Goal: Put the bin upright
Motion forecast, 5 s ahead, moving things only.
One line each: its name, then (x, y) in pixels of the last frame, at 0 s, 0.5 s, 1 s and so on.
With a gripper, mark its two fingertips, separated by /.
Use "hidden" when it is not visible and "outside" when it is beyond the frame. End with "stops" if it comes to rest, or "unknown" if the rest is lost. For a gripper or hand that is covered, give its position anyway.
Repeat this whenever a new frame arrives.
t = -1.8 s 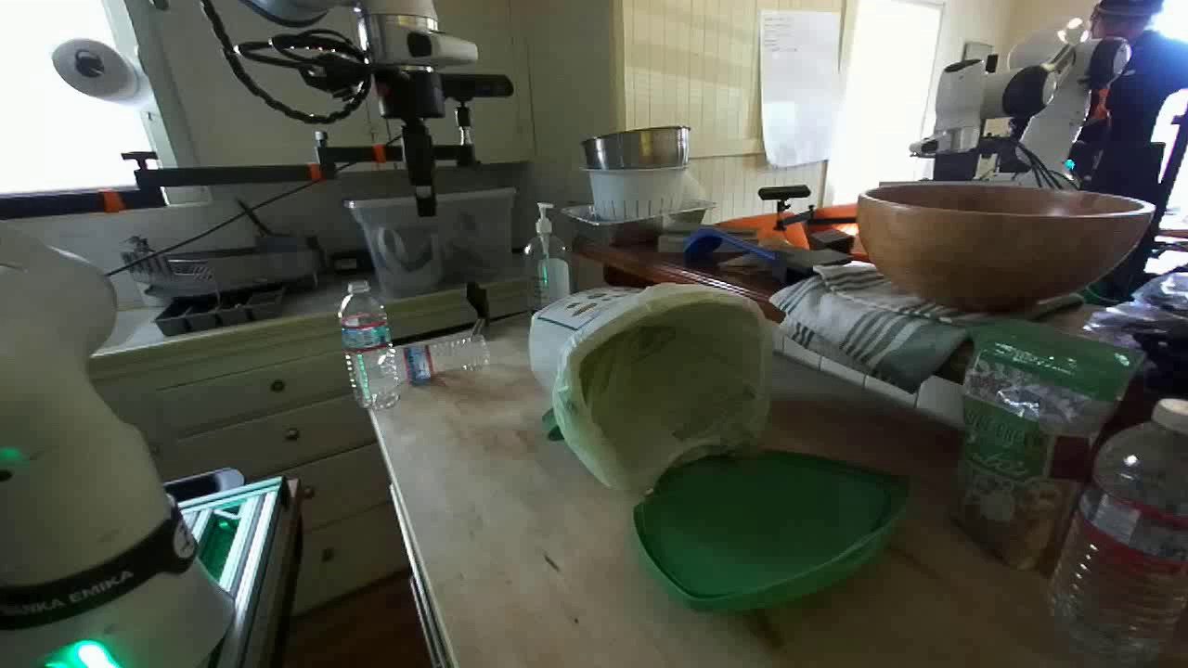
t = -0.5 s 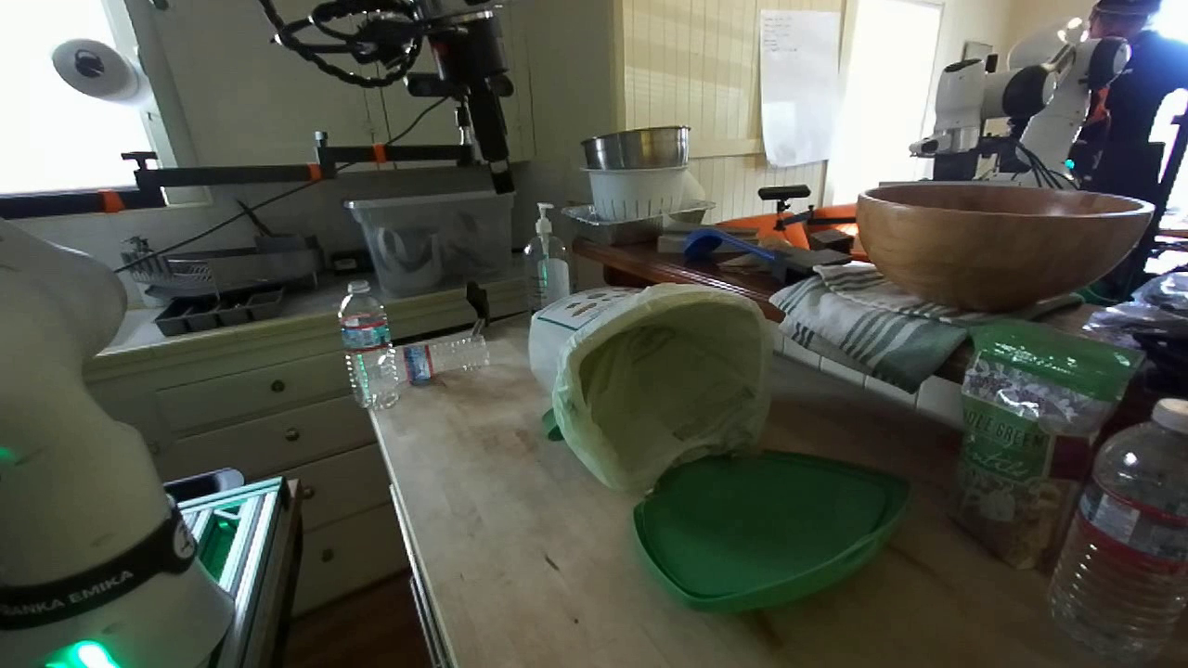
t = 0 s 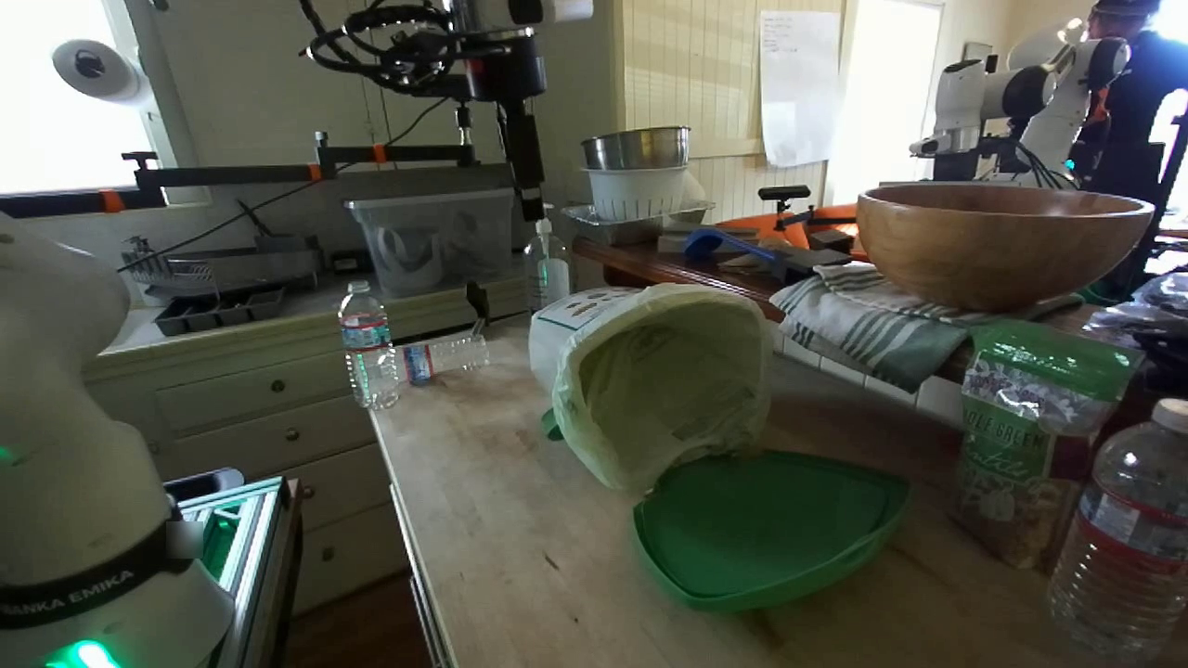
gripper: (535, 220)/(524, 196) (535, 220)/(525, 197) (577, 210)/(556, 189) (631, 245)/(599, 218) (657, 284)/(621, 243) (657, 303)/(622, 249) (663, 324)/(630, 265) (664, 328)/(634, 269) (656, 327)/(641, 293) (658, 305)/(653, 293) (665, 304)/(660, 293)

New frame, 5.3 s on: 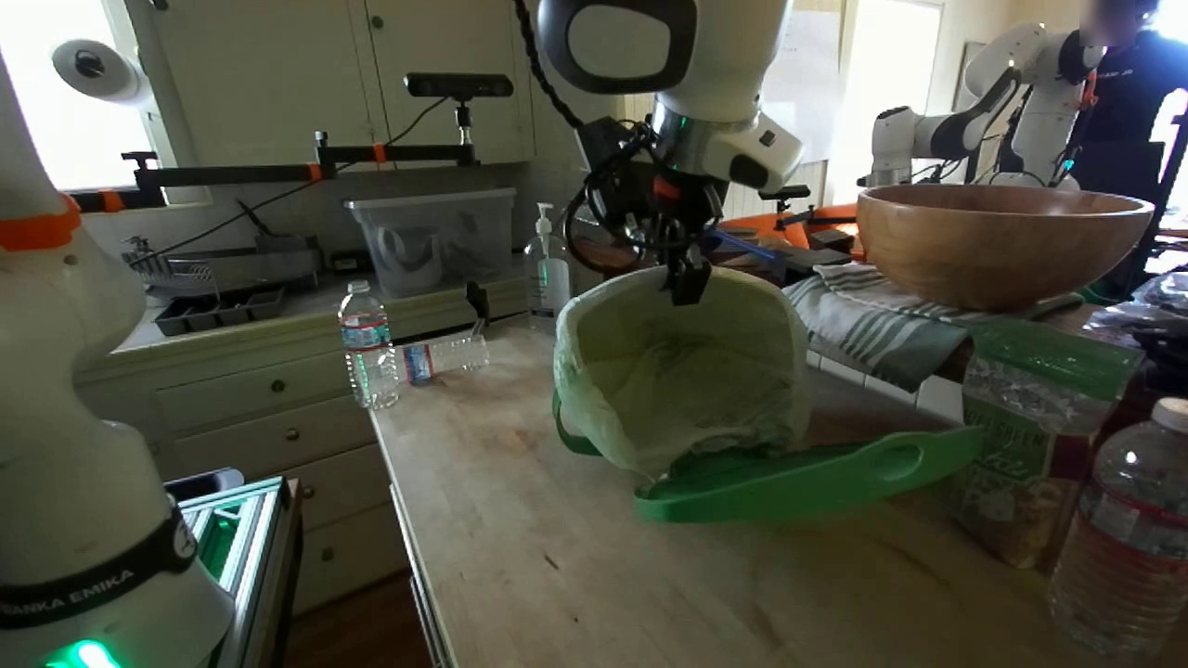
white bin with green lid: (679, 386) (674, 364) (669, 342) (668, 343) (668, 348) (668, 352) (662, 354) (656, 355) stops
gripper: (665, 299)/(661, 289) (650, 290)/(645, 283) (629, 295)/(624, 291) (620, 311)/(614, 310) (624, 318)/(617, 319) (624, 324)/(617, 326) (635, 319)/(610, 330) (649, 279)/(614, 299) (657, 218)/(624, 239) (646, 118)/(620, 146) outside/(640, 36)

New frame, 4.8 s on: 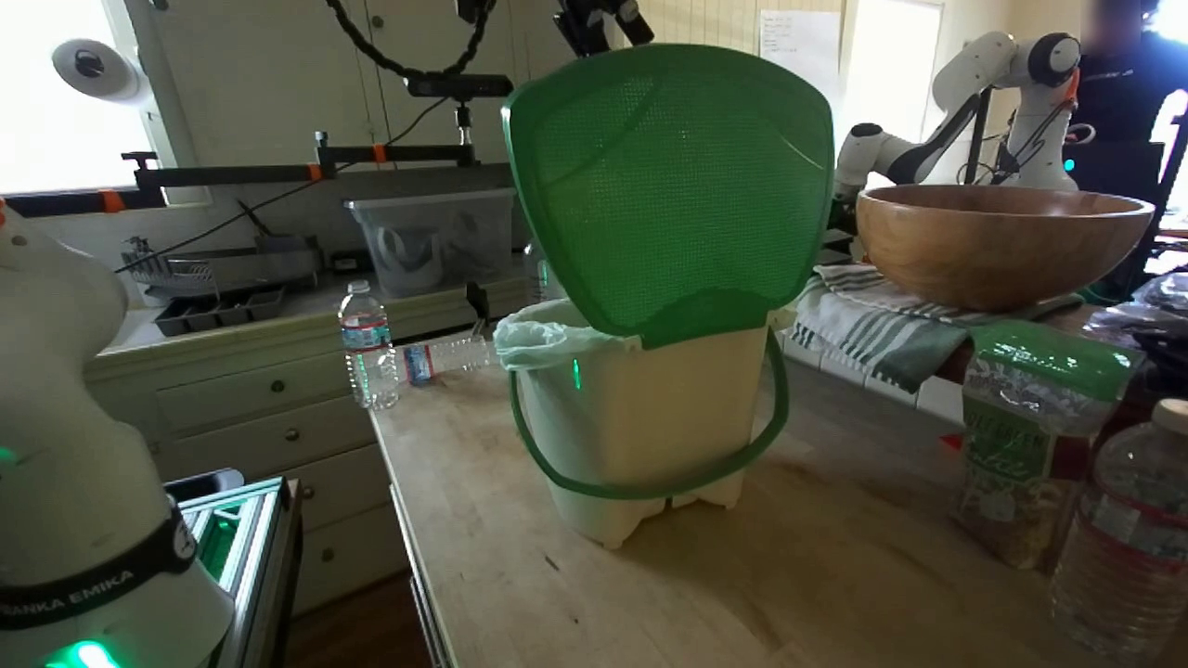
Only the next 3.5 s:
white bin with green lid: (651, 356) (651, 356) (651, 356) (651, 356) (651, 356) (648, 361) (642, 406) (642, 406)
gripper: (648, 41)/(625, 78) outside outside outside (750, 60)/(749, 60) (726, 103)/(726, 103) (697, 149)/(697, 149) (657, 165)/(643, 160)

